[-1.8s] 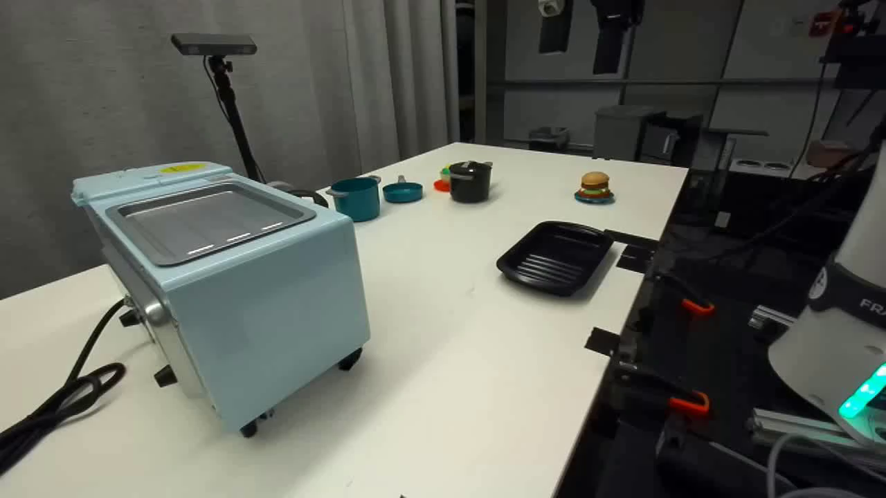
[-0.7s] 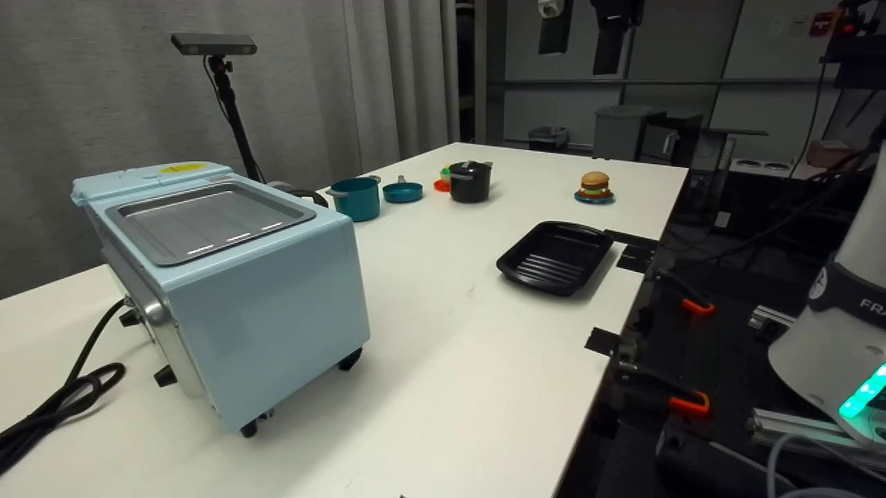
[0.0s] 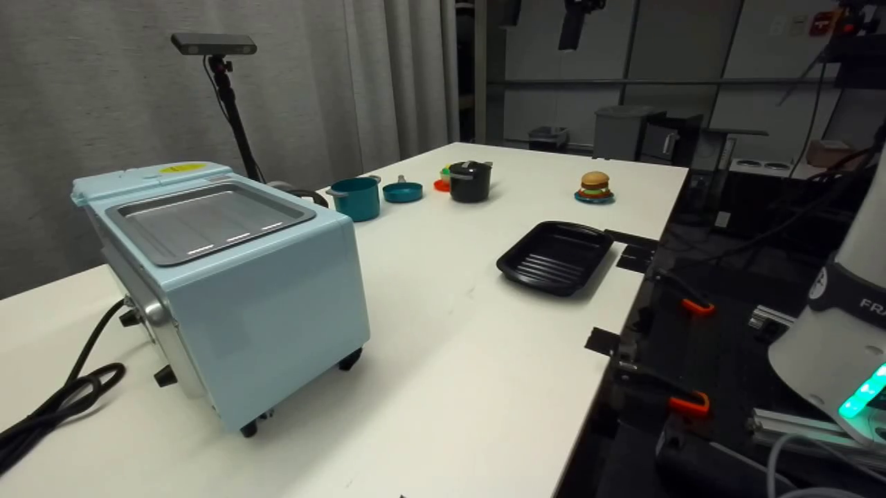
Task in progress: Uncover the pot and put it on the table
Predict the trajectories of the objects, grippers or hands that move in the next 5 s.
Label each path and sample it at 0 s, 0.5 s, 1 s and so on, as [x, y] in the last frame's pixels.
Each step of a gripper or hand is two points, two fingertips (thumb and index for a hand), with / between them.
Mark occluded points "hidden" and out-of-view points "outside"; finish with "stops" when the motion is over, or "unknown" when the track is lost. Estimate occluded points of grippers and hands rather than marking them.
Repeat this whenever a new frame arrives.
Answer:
operator's hand: outside outside [840, 89]/[826, 87] [822, 92]/[805, 100] [820, 102]/[800, 113] [822, 122]/[807, 131] outside outside outside outside outside
gripper: [567, 50]/[512, 29] [530, 22]/[478, 3] [483, 57]/[436, 45] [461, 85]/[418, 77] [466, 79]/[426, 74] [475, 79]/[438, 75] [480, 95]/[445, 89] [479, 116]/[446, 108] [479, 140]/[448, 132] [485, 148]/[454, 141] [486, 150]/[455, 143]

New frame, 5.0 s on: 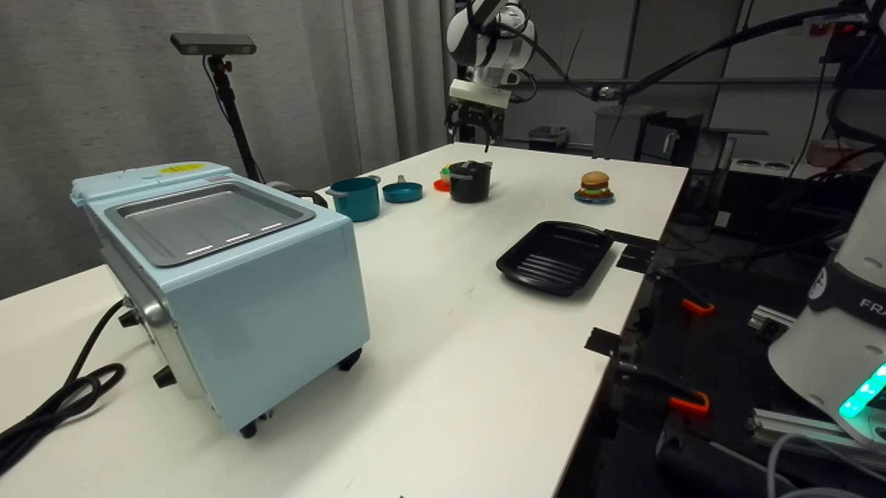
operator's hand: outside outside outside [833, 140]/[817, 145] [823, 145]/[807, 158] [817, 143]/[801, 160] [806, 157]/[790, 174] [802, 168]/[788, 186] [808, 165]/[793, 184] stops
gripper: [486, 150]/[455, 143] [489, 153]/[458, 146] [490, 154]/[459, 147] [490, 154]/[459, 148] [484, 133]/[451, 125] [484, 132]/[449, 124] [480, 136]/[446, 128] [475, 158]/[443, 149] [478, 163]/[447, 155] [478, 166]/[455, 160] [468, 163]/[463, 162]

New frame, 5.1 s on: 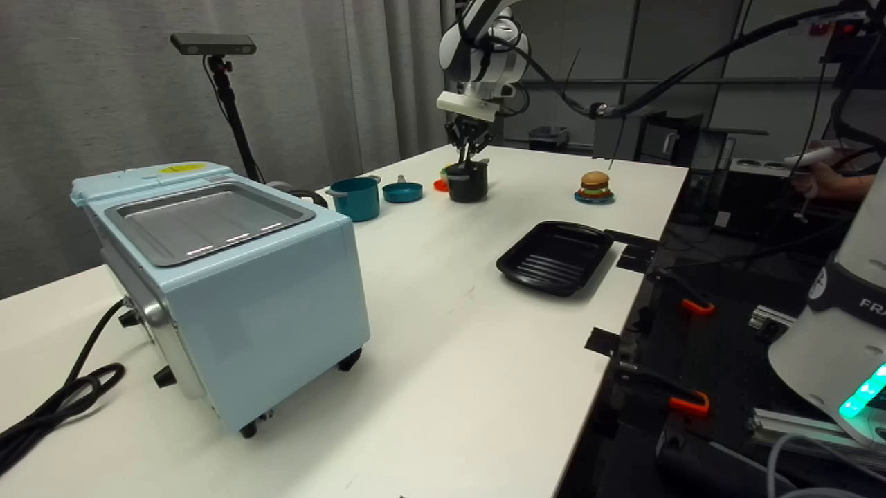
glass pot lid: [467, 167] [467, 160] [460, 129] [465, 121] [492, 137] [515, 158] [525, 168] [527, 178] [532, 200] stops
operator's hand: [807, 159]/[792, 177] [821, 129]/[806, 143] [826, 111]/[811, 127] [825, 138]/[811, 147] outside outside outside outside outside outside outside
gripper: [467, 163]/[462, 162] [468, 156]/[463, 154] [463, 124]/[458, 122] [468, 116]/[463, 114] [494, 130]/[489, 129] [518, 156]/[512, 154] [526, 163]/[521, 161] [529, 178]/[524, 177] [532, 195]/[527, 193] [532, 192]/[511, 187] [538, 182]/[507, 174]

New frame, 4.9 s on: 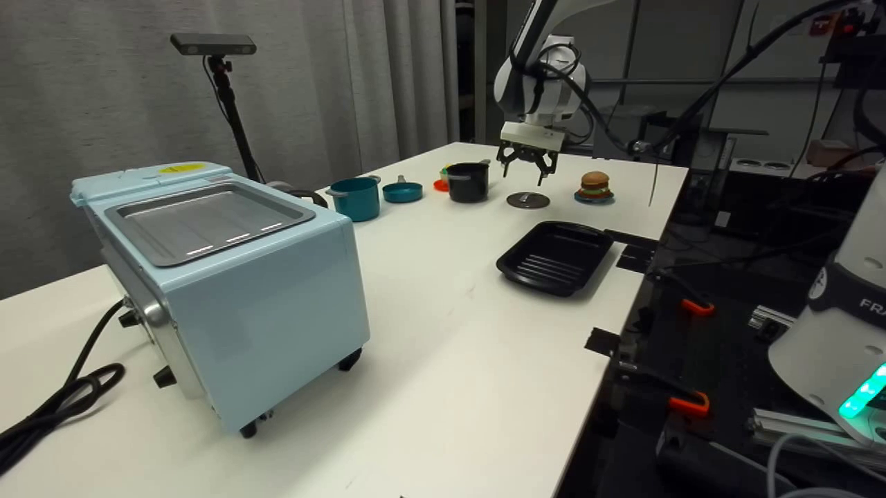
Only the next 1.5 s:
gripper: [537, 183]/[506, 175] [540, 166]/[509, 158] [543, 152]/[511, 144] [543, 152]/[511, 144]

